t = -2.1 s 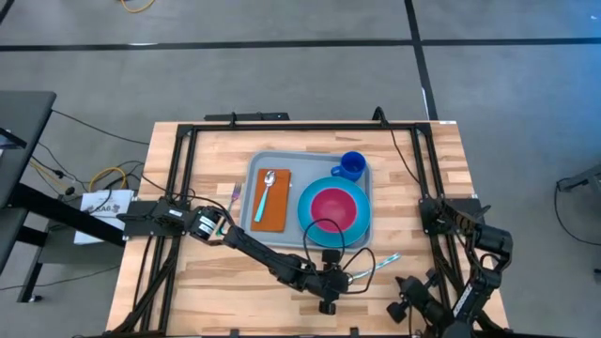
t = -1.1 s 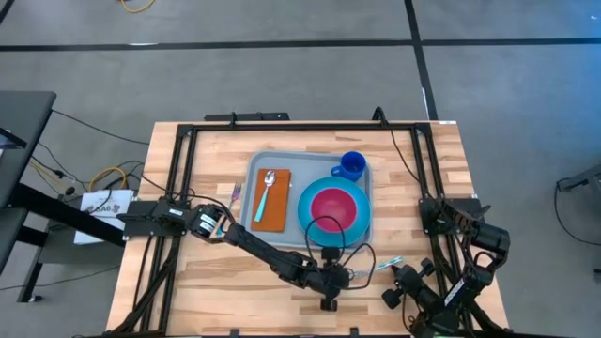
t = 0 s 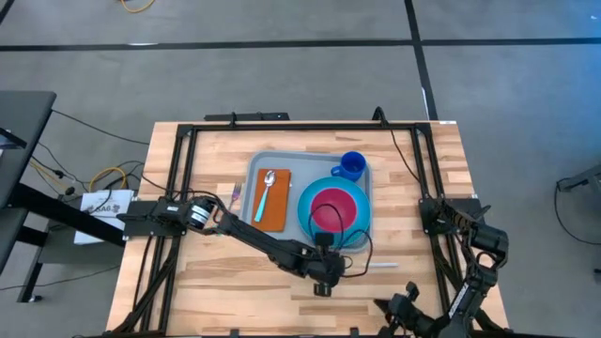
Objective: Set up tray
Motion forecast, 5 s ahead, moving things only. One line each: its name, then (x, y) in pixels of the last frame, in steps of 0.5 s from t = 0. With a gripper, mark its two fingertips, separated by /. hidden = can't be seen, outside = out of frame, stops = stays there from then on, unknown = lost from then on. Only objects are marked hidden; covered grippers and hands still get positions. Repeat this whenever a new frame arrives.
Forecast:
knife with teal handle: (370, 266) hidden hidden hidden hidden (273, 178) hidden (274, 171) (271, 172) (267, 174) (263, 175)
grey tray: (306, 201) (306, 201) (304, 177) stops
teal plate: (333, 212) (333, 212) (331, 187) stops
pink bowl: (333, 209) (333, 209) (331, 186) stops
blue mug: (350, 166) (350, 166) (348, 144) stops
orange napkin: (270, 200) (270, 200) (270, 175) stops
spoon with teal handle: (265, 195) (265, 195) (265, 171) stops
robot's left gripper: (339, 264)/(339, 264) (285, 257)/(285, 257) (261, 238)/(261, 238) (272, 218)/(272, 218) (264, 190)/(264, 190) (264, 190)/(264, 190) (262, 199)/(262, 199) (259, 178)/(259, 178) (257, 179)/(257, 179) (249, 176)/(249, 176) (249, 172)/(249, 172)
robot's right gripper: (375, 299)/(375, 299) (374, 308)/(374, 308) (370, 303)/(370, 303) (365, 282)/(365, 282) (361, 267)/(361, 267) (352, 251)/(352, 251) (341, 204)/(345, 200) (336, 186)/(338, 178) (301, 196)/(301, 189) (268, 180)/(268, 173) (258, 179)/(257, 171)

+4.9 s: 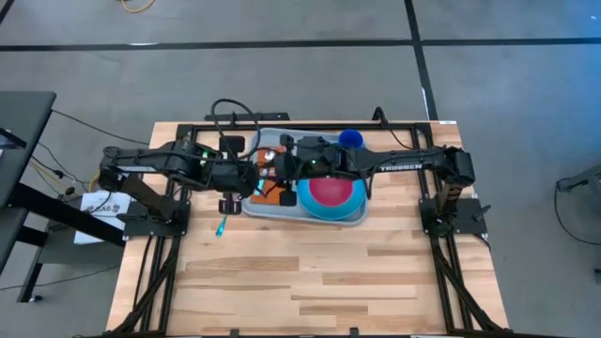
robot's left gripper: (249, 174)/(249, 174) (252, 173)/(252, 173) (251, 174)/(251, 174) (251, 173)/(251, 173) (250, 181)/(250, 181) (250, 174)/(249, 180) (246, 141)/(247, 149) (236, 121)/(239, 129) (238, 125)/(241, 133) stops
robot's right gripper: (258, 176)/(258, 169) (247, 179)/(247, 171) (248, 177)/(248, 174) (249, 176)/(249, 176) (252, 185)/(252, 185) (258, 185)/(258, 185) (256, 168)/(256, 168) (256, 150)/(256, 150) (259, 152)/(259, 152) (262, 153)/(262, 153) (270, 155)/(270, 155)

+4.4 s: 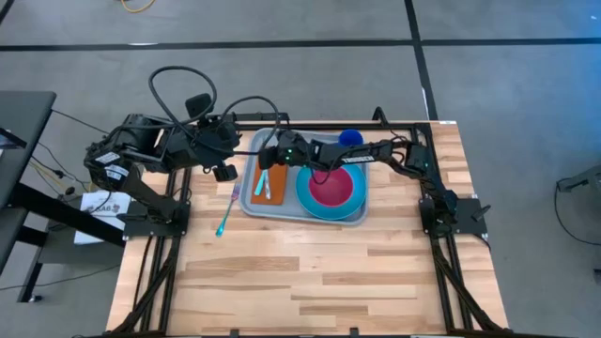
knife with teal handle: (266, 173) (269, 175) (272, 177) (273, 178) (273, 177) (273, 177) (273, 177) (273, 177) (273, 177) (276, 178) (279, 179)
fork with teal handle: (228, 209) (228, 209) (228, 209) (228, 209) (228, 209) (228, 209) (228, 209) (228, 209) (228, 209) (230, 205) (242, 188)
robot's left gripper: (238, 125)/(241, 133) (240, 129)/(243, 137) (243, 134)/(246, 142) (251, 147)/(253, 155) (233, 136)/(236, 144) (204, 170)/(208, 175) (226, 207)/(230, 211) (229, 201)/(233, 205) (227, 202)/(231, 206) (229, 202)/(230, 202) (246, 183)/(246, 183)
robot's right gripper: (261, 151)/(261, 151) (271, 158)/(271, 158) (275, 158)/(277, 158) (274, 160)/(279, 159) (269, 158)/(273, 156) (300, 152)/(303, 145) (315, 155)/(317, 148) stops

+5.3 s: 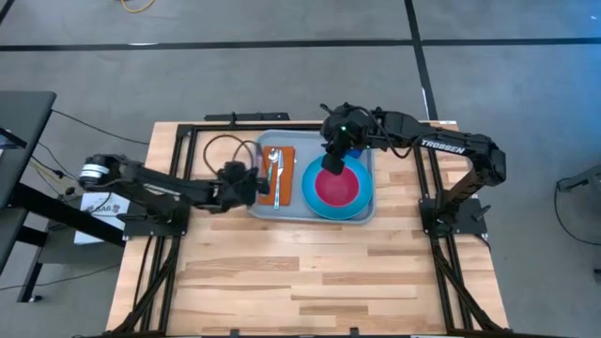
fork with teal handle: (255, 171) (266, 172) (277, 172) (284, 173) (278, 172) stops
robot's left gripper: (257, 167)/(257, 167) (286, 166)/(286, 166) (293, 162)/(293, 162) (288, 163)/(288, 163) (279, 163)/(280, 163) (281, 166)/(284, 167) (277, 139)/(280, 142) (202, 137)/(206, 140) (217, 159)/(220, 164) (227, 171)/(229, 175) (230, 177)/(231, 181)
robot's right gripper: (321, 146)/(324, 139) (335, 133)/(339, 127) (340, 133)/(343, 127) (341, 133)/(344, 127) (342, 134)/(345, 128) (342, 134)/(345, 128) (354, 134)/(358, 128) (372, 169)/(372, 160) (373, 188)/(372, 181) stops

